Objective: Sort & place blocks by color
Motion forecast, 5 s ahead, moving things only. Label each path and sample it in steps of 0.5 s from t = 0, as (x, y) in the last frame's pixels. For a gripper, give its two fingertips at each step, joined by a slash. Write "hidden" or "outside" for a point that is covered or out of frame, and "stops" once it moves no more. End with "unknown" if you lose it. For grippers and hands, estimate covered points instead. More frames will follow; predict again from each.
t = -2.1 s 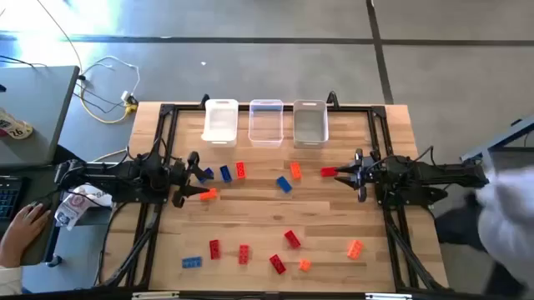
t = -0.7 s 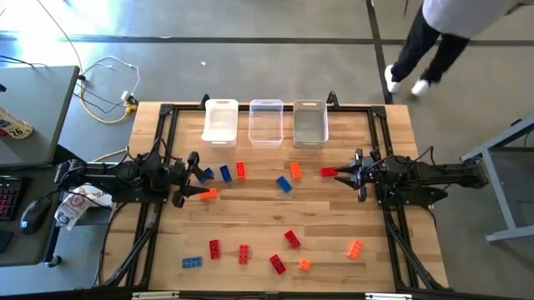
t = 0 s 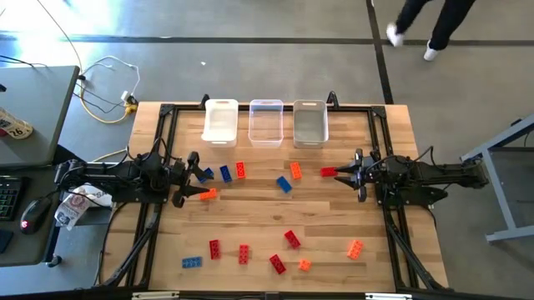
robot's left gripper: (214, 180)/(210, 191) (214, 180)/(210, 191) (214, 180)/(210, 191) (214, 173)/(211, 183) (213, 172)/(210, 182) (214, 169)/(211, 178) stops
robot's right gripper: (334, 177)/(334, 171) (334, 177)/(334, 171) (334, 177)/(334, 171) (334, 176)/(334, 171) (335, 170)/(335, 165) (336, 164)/(337, 158) (344, 152)/(346, 143) (336, 154)/(341, 144) (328, 168)/(332, 158) (325, 175)/(328, 165) (323, 178)/(325, 168)

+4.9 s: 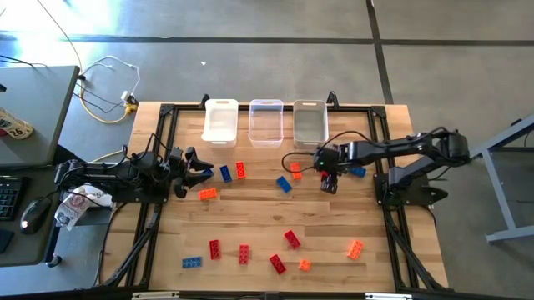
red block: (329, 172) (328, 172) (328, 172) (324, 169) (312, 154) (308, 129) (310, 127) (313, 124) (314, 125) (312, 128) (309, 132)
robot's left gripper: (214, 167)/(212, 176) (214, 167)/(212, 176) (214, 168)/(212, 176) (214, 167)/(213, 176) (214, 165)/(214, 174) (207, 155)/(210, 164) (206, 157)/(210, 164) (203, 162)/(209, 169) (199, 169)/(205, 175) (198, 172)/(204, 179) (197, 174)/(203, 181)
robot's right gripper: (323, 179)/(325, 169) (324, 175)/(326, 165) (326, 178)/(327, 169) (324, 174)/(325, 169) (306, 157)/(308, 152) (303, 125)/(307, 121) (306, 120)/(310, 118) (308, 126)/(312, 124) stops

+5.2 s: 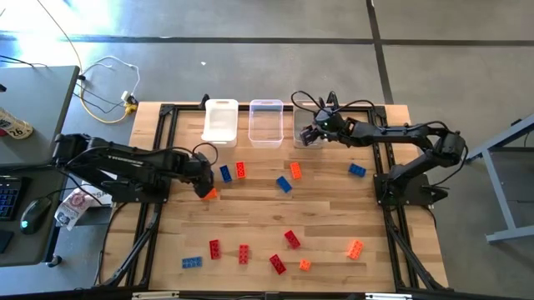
blue block: hidden hidden hidden hidden (211, 165) (219, 147) (218, 119) (220, 121) (222, 122) stops
robot's left gripper: (199, 174)/(205, 181) (199, 174)/(205, 181) (199, 173)/(205, 181) (201, 174)/(205, 178) (206, 166)/(209, 170) (216, 147)/(220, 152) (215, 121)/(219, 125) (215, 119)/(220, 123) (219, 125)/(224, 128) stops
robot's right gripper: (304, 128)/(312, 124) (303, 129)/(310, 125) (303, 129)/(308, 126) (300, 129)/(305, 126) (291, 150)/(294, 145) (285, 150)/(287, 144) (287, 138)/(291, 132) (289, 159)/(293, 154) (287, 171)/(291, 166) (291, 175)/(295, 170) (292, 174)/(296, 170)

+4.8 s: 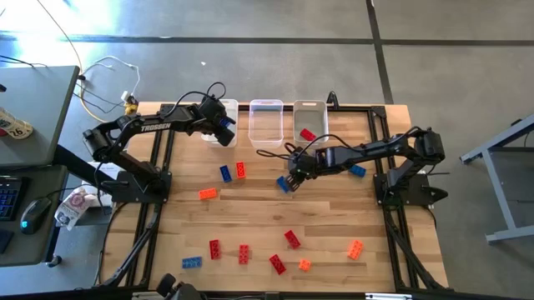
orange block: hidden hidden hidden hidden hidden hidden hidden (267, 140) (269, 133) stops
robot's left gripper: (219, 126)/(224, 131) (222, 123)/(229, 130) (222, 120)/(229, 127) (227, 130)/(233, 138) (228, 131)/(234, 140) (228, 132)/(234, 140) (228, 133)/(233, 141) (228, 133)/(233, 141) (227, 135)/(233, 143) (225, 153)/(231, 162) (223, 177)/(227, 187)
robot's right gripper: (292, 174)/(296, 170) (292, 173)/(297, 169) (291, 173)/(300, 168) (292, 178)/(301, 173) (295, 177)/(300, 174) (290, 178)/(294, 175) (274, 169)/(278, 165) (268, 147)/(272, 143) (271, 137)/(275, 133) stops

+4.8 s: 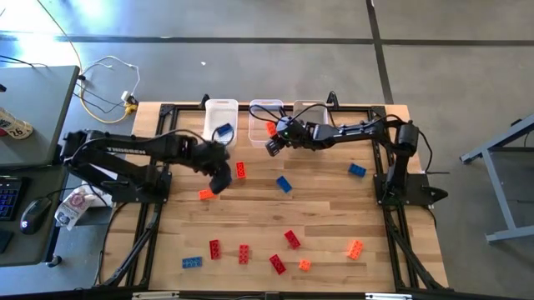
robot's left gripper: (225, 168)/(229, 178) (221, 186)/(224, 196) (218, 198)/(219, 210) (219, 212)/(213, 224) (220, 223)/(212, 234) (218, 234)/(208, 244) (219, 245)/(209, 253) (219, 248)/(209, 256) (220, 246)/(210, 252) stops
robot's right gripper: (271, 137)/(276, 134) (271, 137)/(278, 132) (269, 137)/(276, 131) (267, 143)/(274, 136) (266, 147)/(272, 141) (262, 155)/(269, 148) (259, 166)/(265, 160) (259, 172)/(265, 166) stops

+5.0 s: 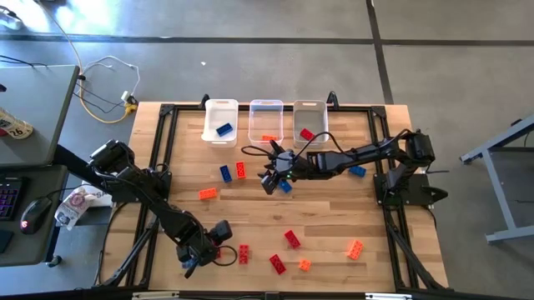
red block: (214, 249) (216, 250) (218, 250) (222, 250) (228, 240) (239, 216) (254, 198) (259, 194) (262, 192) hidden hidden
robot's left gripper: (220, 245)/(211, 250) (220, 245)/(211, 249) (221, 243)/(212, 248) (223, 244)/(219, 248) (227, 235)/(224, 238) (236, 214)/(234, 217) (250, 194)/(249, 197) (260, 192)/(260, 196) (263, 191)/(262, 196) (261, 181)/(262, 191) (256, 170)/(258, 182)
robot's right gripper: (258, 174)/(264, 167) (258, 174)/(264, 168) (258, 174)/(264, 168) (258, 176)/(264, 169) (259, 187)/(262, 178) (264, 202)/(265, 191) (266, 207)/(265, 194) (265, 201)/(265, 188) (265, 196)/(265, 191) (267, 185)/(267, 182) (282, 151)/(284, 148)

